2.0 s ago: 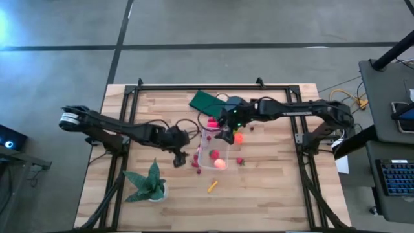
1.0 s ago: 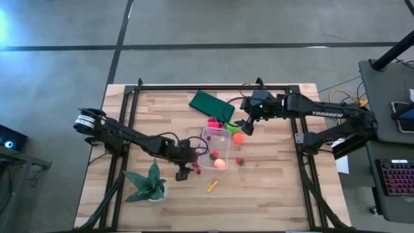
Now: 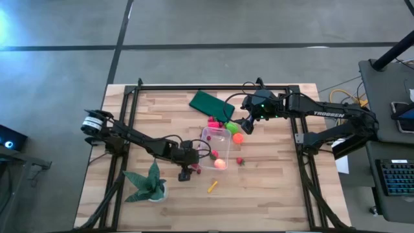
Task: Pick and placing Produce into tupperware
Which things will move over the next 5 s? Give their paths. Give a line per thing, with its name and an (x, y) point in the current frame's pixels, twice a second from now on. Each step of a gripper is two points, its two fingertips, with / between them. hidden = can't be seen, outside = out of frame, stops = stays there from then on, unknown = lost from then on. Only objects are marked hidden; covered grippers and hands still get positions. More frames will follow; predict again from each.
red strawberry: (195, 164) (195, 164) (194, 164) (190, 159) (204, 149) (205, 157) stops
robot's left gripper: (196, 161)/(196, 170) (196, 160)/(196, 169) (196, 160)/(196, 166) (192, 156)/(192, 162) (205, 145)/(206, 151) (211, 141)/(212, 151) (203, 134)/(205, 146) (198, 130)/(200, 142) (200, 132)/(201, 144) stops
robot's right gripper: (235, 121)/(241, 109) (235, 121)/(240, 109) (235, 121)/(240, 109) (235, 121)/(240, 109) (235, 121)/(240, 109) (235, 120)/(240, 109) (234, 120)/(239, 108) (231, 118)/(238, 107) (241, 123)/(248, 113) (246, 135)/(252, 126) (245, 136)/(251, 127)

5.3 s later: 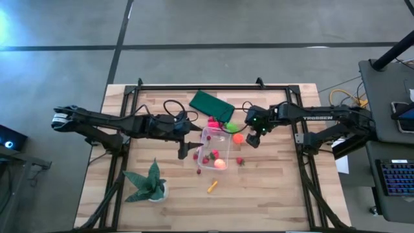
orange fruit: (238, 138) (238, 138) (238, 138) (238, 138) (238, 138) (237, 137) (237, 136) (236, 136) (235, 136) (229, 134) (223, 133)
robot's left gripper: (202, 130)/(203, 143) (200, 129)/(201, 142) (199, 127)/(200, 141) (192, 123)/(194, 136) stops
robot's right gripper: (247, 140)/(251, 131) (245, 139)/(248, 132) (243, 138)/(247, 128) (242, 138)/(247, 128) (242, 139)/(247, 128) (238, 141)/(241, 131) (233, 141)/(238, 131) (232, 142)/(237, 133) (233, 141)/(236, 134) (237, 139)/(240, 133) (222, 134)/(225, 127)

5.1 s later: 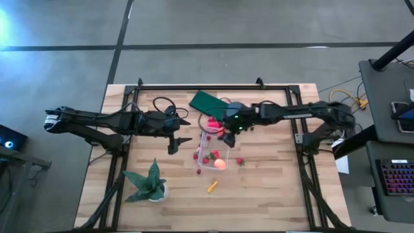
orange fruit: (221, 133) (220, 138) (218, 143) (217, 147) stops
dark red grape: (252, 129) (252, 129) (252, 129) (252, 129) (252, 129) (251, 129) (249, 130) (245, 131) (231, 135) (226, 147) (225, 151)
robot's right gripper: (218, 138)/(221, 131) (219, 139)/(223, 129) (249, 127)/(258, 121) (250, 124)/(260, 124) (248, 129)/(257, 128) (250, 129)/(256, 129) (250, 129)/(253, 129) (242, 132)/(244, 132) (219, 132)/(221, 131) (213, 132)/(219, 128) (233, 142)/(238, 135)

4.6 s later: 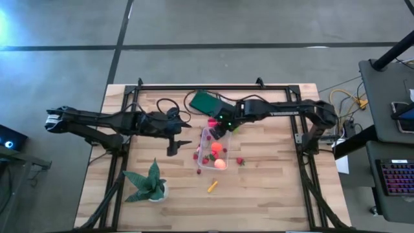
small red strawberry: (195, 157) (195, 157) (195, 157) (195, 157) (195, 157) (195, 157) (195, 157) (195, 157) (195, 157) (197, 156) (204, 155)
robot's left gripper: (191, 127)/(191, 140) (189, 129)/(189, 142) (190, 130)/(191, 142) (179, 139)/(183, 147) (185, 142)/(186, 154) (193, 149)/(195, 159) (195, 152)/(197, 163) (194, 151)/(196, 159) (197, 152)/(200, 159) (195, 155)/(196, 159) (195, 147)/(196, 153)
robot's right gripper: (216, 132)/(223, 128) (232, 144)/(236, 136) (234, 144)/(238, 136) (244, 137)/(250, 131) (252, 137)/(258, 132) stops

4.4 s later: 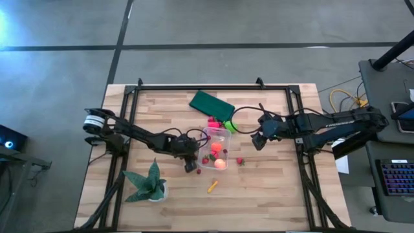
small red strawberry: (195, 157) (202, 155) (209, 154) (212, 156) (212, 159) stops
robot's left gripper: (196, 155)/(198, 159) (193, 150)/(194, 155) (209, 144)/(209, 150) (219, 145)/(219, 156) (194, 141)/(198, 152) (190, 142)/(197, 148) (196, 139)/(196, 150) (191, 142)/(191, 152) stops
robot's right gripper: (251, 136)/(257, 130) (251, 135)/(257, 130) (252, 135)/(258, 130) (252, 138)/(258, 133) (253, 138)/(259, 133) (253, 138)/(259, 133) (253, 138)/(259, 133) (251, 148)/(256, 142) (243, 162)/(247, 156) (238, 167)/(241, 160) (236, 161)/(239, 154)

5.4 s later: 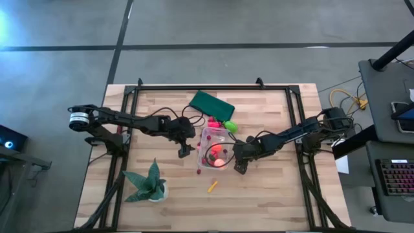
robot's left gripper: (194, 138)/(195, 149) (194, 138)/(196, 148) (195, 138)/(196, 148) (191, 139)/(194, 149) (192, 139)/(194, 149) (199, 146)/(198, 157) (199, 143)/(198, 154) (199, 142)/(198, 153) (195, 145)/(194, 154) (193, 148)/(193, 153) (190, 149)/(189, 152)
robot's right gripper: (236, 161)/(239, 154) (237, 160)/(239, 155) (229, 141)/(232, 137) (214, 144)/(218, 139) (216, 128)/(223, 121) (231, 119)/(239, 113) (232, 121)/(239, 116) stops

